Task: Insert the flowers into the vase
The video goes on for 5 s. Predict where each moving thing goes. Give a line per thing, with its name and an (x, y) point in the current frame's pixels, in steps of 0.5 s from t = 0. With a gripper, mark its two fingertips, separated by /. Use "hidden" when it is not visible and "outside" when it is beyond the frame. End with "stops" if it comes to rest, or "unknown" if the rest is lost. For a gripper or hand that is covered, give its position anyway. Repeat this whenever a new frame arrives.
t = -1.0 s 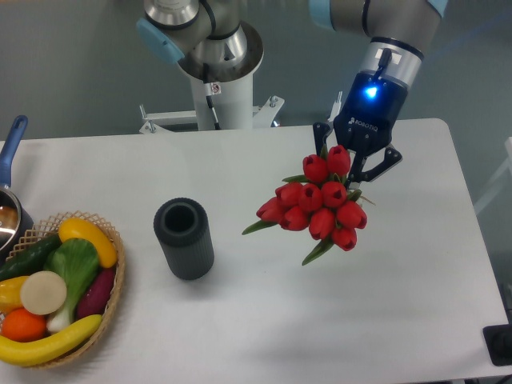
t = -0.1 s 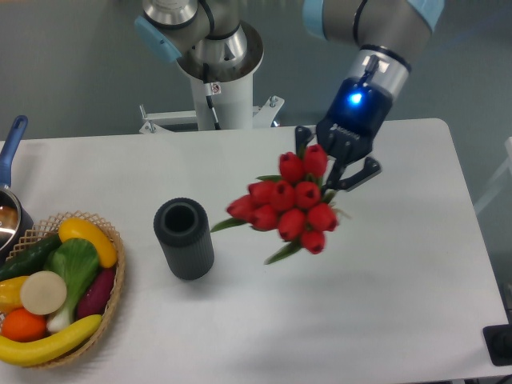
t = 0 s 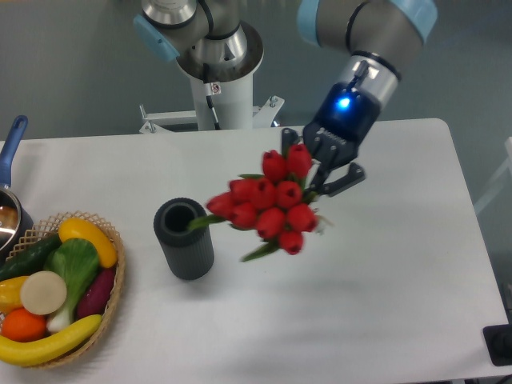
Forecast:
red tulip bouquet: (268, 201) (196, 176) (144, 133) (128, 129) (126, 152) (128, 177) (136, 197) (147, 205) (152, 208) (154, 215) (159, 223)
gripper: (307, 211)/(292, 203) (223, 203)/(210, 191) (175, 157)/(163, 144) (160, 156)/(148, 143) (155, 172)/(144, 159) (152, 196)/(142, 183) (157, 211)/(148, 198) (174, 217)/(164, 205) (170, 217)/(161, 204) (175, 225)/(164, 209) (187, 235)/(165, 203)

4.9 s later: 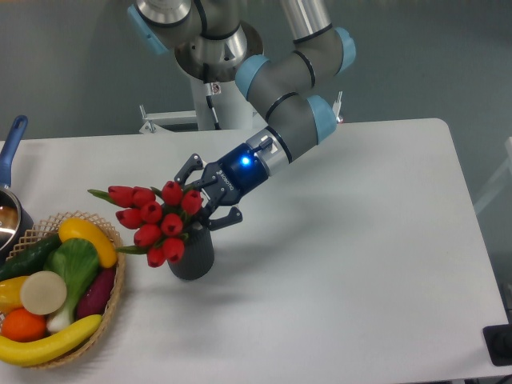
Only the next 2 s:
gripper: (185, 234)/(164, 205) (203, 235)/(173, 196) (281, 203)/(242, 177) (402, 130)/(354, 124) unknown

